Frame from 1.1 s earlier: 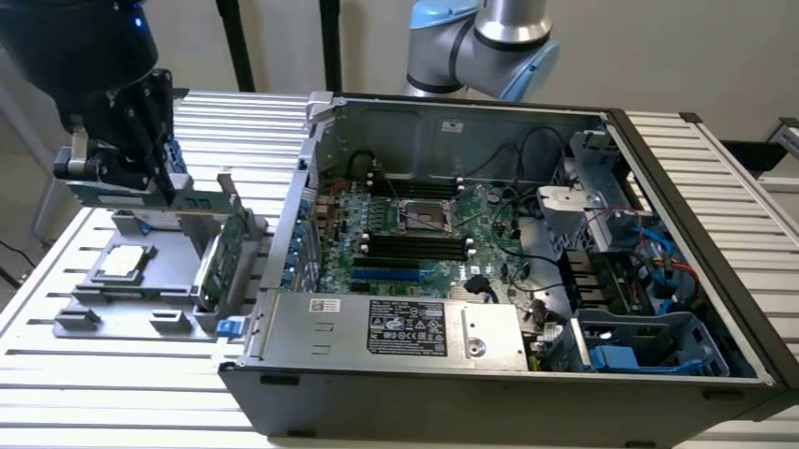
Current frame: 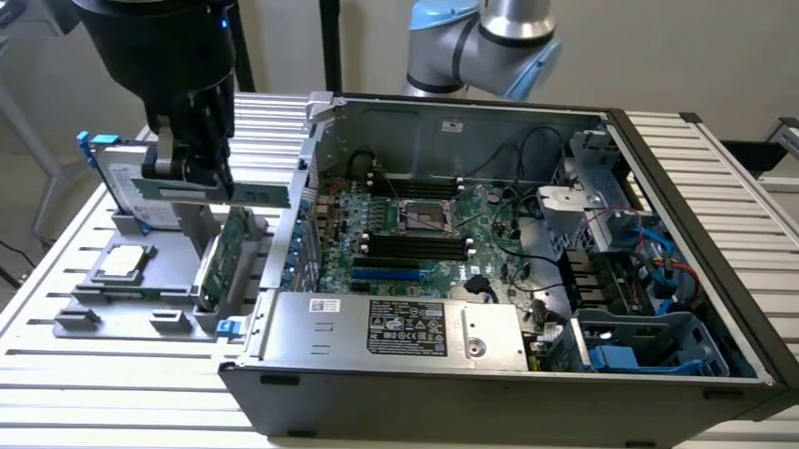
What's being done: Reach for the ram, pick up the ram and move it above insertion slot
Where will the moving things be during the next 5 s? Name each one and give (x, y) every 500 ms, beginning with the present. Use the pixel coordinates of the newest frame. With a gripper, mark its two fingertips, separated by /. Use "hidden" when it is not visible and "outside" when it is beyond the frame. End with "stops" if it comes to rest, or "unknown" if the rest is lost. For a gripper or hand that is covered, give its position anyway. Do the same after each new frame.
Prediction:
green RAM stick: (211, 192) (237, 190) (264, 189) (290, 188) (317, 186) (335, 182) (351, 176) (367, 171) (377, 163) (386, 156) (395, 148)
gripper: (220, 191)/(219, 195) (247, 189)/(246, 192) (273, 188)/(273, 191) (299, 187)/(299, 190) (325, 186)/(324, 189) (350, 184)/(350, 187) (365, 179)/(365, 182) (376, 172)/(376, 175) (385, 164)/(385, 167) (393, 156)/(393, 159) (401, 149)/(401, 152)

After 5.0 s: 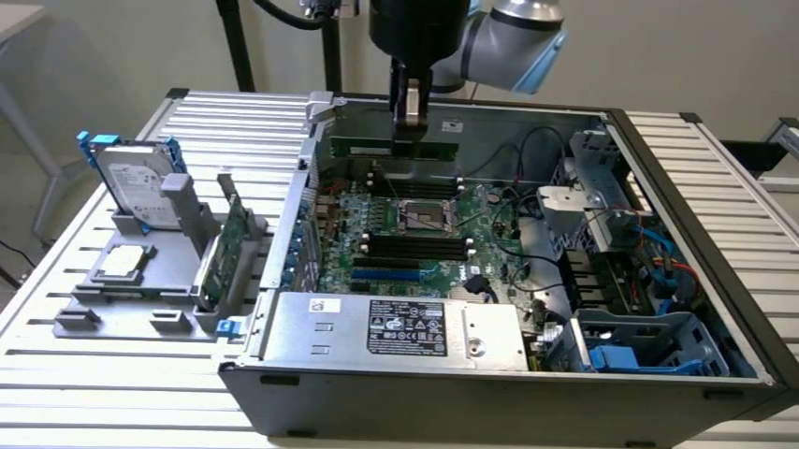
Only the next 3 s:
green RAM stick: (395, 148) (402, 145) (408, 143) (415, 140) stops
gripper: (401, 149)/(401, 152) (410, 143)/(410, 146) (419, 140)/(419, 142) (425, 139)/(425, 141) stops

